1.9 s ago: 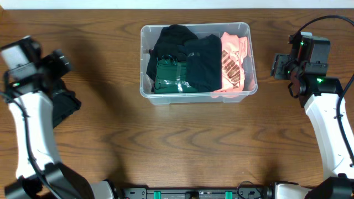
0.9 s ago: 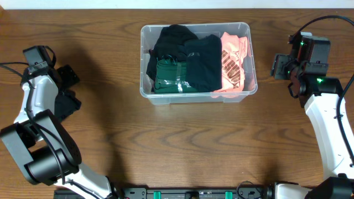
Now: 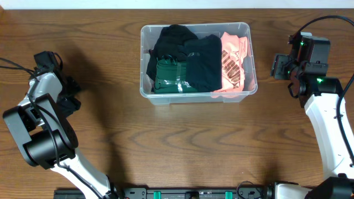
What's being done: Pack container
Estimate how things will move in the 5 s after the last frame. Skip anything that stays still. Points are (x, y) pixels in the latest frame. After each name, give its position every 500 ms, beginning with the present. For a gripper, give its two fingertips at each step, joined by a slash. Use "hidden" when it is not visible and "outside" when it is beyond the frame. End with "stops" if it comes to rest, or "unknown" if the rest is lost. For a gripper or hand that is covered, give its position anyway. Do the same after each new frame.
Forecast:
black taped clothing bundle: (56, 106) (60, 87) (85, 69) (134, 63) (164, 61) (166, 63) (167, 64) (170, 65) (171, 63) stops
robot's left gripper: (49, 103)/(69, 93) (54, 94)/(56, 93) (86, 56)/(87, 55) (148, 51)/(150, 51) (168, 54)/(170, 54) (154, 31)/(184, 36) (151, 46)/(177, 47) (162, 57)/(186, 56) (107, 30)/(136, 25) (59, 49)/(86, 36) (57, 64)/(88, 55)
robot's right gripper: (275, 60)/(296, 62) (275, 60)/(296, 62) (275, 60)/(296, 62) (275, 60)/(296, 62) (275, 60)/(296, 62) (274, 61)/(296, 63) (274, 61)/(296, 63) (274, 61)/(296, 63) (277, 49)/(300, 50) (270, 54)/(301, 52) (275, 72)/(310, 72)

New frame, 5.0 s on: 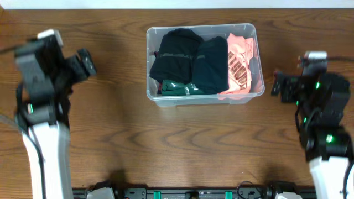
robot's left gripper: (57, 64)/(88, 55) (66, 94)/(96, 85) (73, 103)/(101, 94) (76, 105)/(104, 96) (77, 105)/(104, 97) (77, 105)/(104, 97) (77, 105)/(104, 97) (78, 106)/(105, 97) (79, 114)/(107, 106) (87, 116)/(115, 111) (88, 114)/(116, 110)
robot's right gripper: (275, 72)/(310, 72) (272, 103)/(306, 105) (265, 127)/(297, 128) (266, 134)/(299, 135) (260, 122)/(292, 121) (256, 112)/(288, 109) stops

